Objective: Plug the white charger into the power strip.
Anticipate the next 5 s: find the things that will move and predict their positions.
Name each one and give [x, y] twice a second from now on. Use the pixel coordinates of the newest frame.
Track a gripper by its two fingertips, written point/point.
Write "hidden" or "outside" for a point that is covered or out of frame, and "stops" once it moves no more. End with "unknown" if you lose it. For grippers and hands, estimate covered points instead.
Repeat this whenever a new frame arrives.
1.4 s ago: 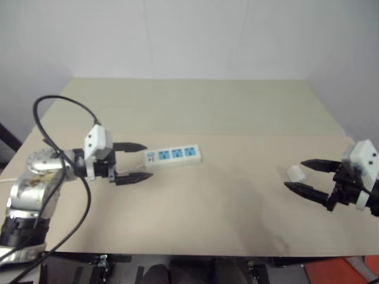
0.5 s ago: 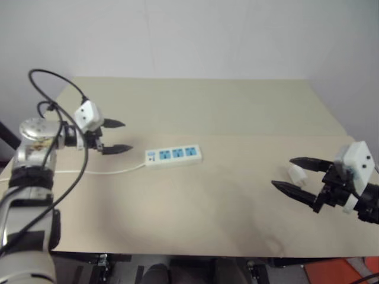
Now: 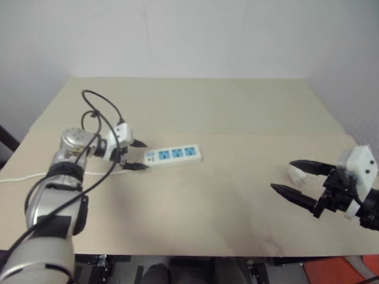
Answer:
white power strip with blue sockets: [173, 156] [182, 161] [190, 165] [199, 175] [200, 178] [198, 178] [198, 178] [198, 180] [198, 182] [205, 186] [217, 181]
left gripper: [147, 146]/[149, 167] [157, 150]/[159, 171] [167, 154]/[168, 176] [177, 162]/[177, 184] [181, 163]/[180, 186] [177, 162]/[177, 185] [177, 167]/[179, 191] [178, 169]/[180, 193] [178, 171]/[180, 192] [184, 174]/[186, 195] [195, 171]/[198, 192]
right gripper: [289, 163]/[270, 185] [286, 164]/[268, 186] [284, 165]/[265, 187] [278, 164]/[260, 187] [276, 166]/[259, 188] [279, 167]/[260, 188] [280, 164]/[261, 185] [281, 160]/[261, 181] [278, 160]/[259, 182] [299, 145]/[278, 160] [294, 149]/[285, 156]

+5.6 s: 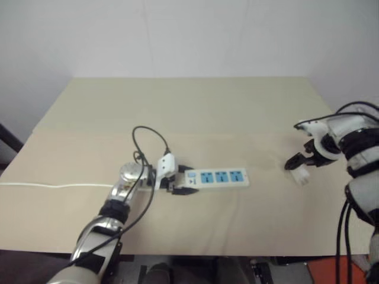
white power strip with blue sockets: [217, 179] [214, 178] [212, 178] [207, 175] [205, 179] [203, 183] [204, 185] [207, 188] stops
white charger: [300, 174] [297, 172] [290, 160] [241, 142] [198, 156] [186, 168] [190, 172] [193, 178] stops
left gripper: [195, 169]/[199, 191] [191, 170]/[196, 191] [189, 169]/[195, 191] [185, 166]/[190, 187] [182, 169]/[186, 191] [180, 172]/[184, 194] [182, 175]/[186, 197] [184, 177]/[188, 200] stops
right gripper: [288, 163]/[284, 169] [290, 162]/[285, 171] [284, 153]/[279, 160] [237, 136]/[232, 143] [196, 150]/[190, 157] [185, 162]/[180, 171] [189, 167]/[183, 175] [193, 171]/[187, 181] stops

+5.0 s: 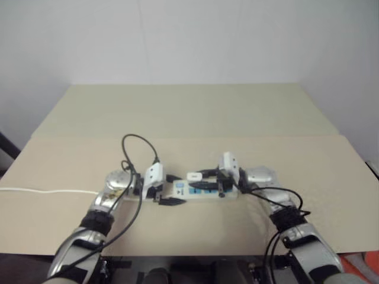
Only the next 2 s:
right gripper: [193, 173]/[188, 184] [193, 174]/[189, 185] [193, 175]/[189, 186] [196, 173]/[193, 191] [217, 176]/[216, 195]

